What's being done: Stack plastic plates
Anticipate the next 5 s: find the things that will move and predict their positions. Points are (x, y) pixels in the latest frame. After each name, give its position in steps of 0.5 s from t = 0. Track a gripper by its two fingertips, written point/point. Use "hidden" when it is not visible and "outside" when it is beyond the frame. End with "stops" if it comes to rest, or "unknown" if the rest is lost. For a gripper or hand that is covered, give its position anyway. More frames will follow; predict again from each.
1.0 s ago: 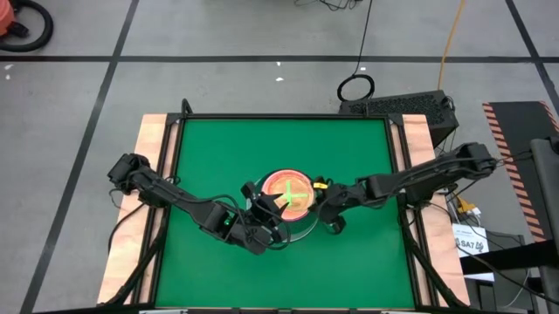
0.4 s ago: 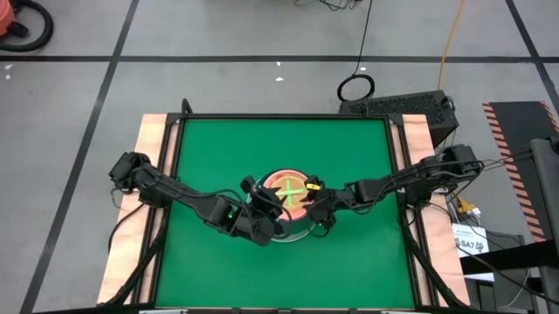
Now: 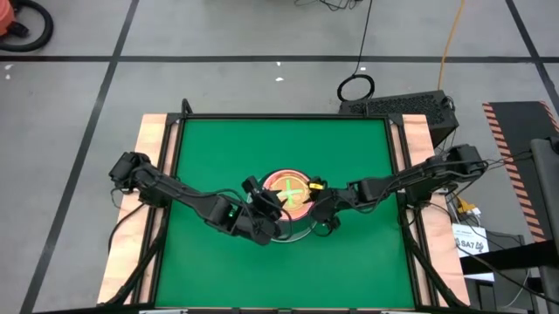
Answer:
robot's left gripper: (282, 190)/(287, 198) (266, 194)/(266, 195) (273, 218)/(273, 218) (261, 199)/(261, 199) (248, 194)/(248, 194) (238, 190)/(238, 190) (234, 189)/(234, 189) (230, 188)/(230, 188) (226, 185)/(226, 185) (219, 185)/(219, 185) (219, 185)/(219, 185)
robot's right gripper: (305, 210)/(302, 202) (314, 206)/(312, 200) (329, 195)/(329, 195) (333, 188)/(333, 188) (336, 182)/(336, 182) (339, 184)/(339, 184) (344, 183)/(344, 183) (350, 180)/(350, 180) stops

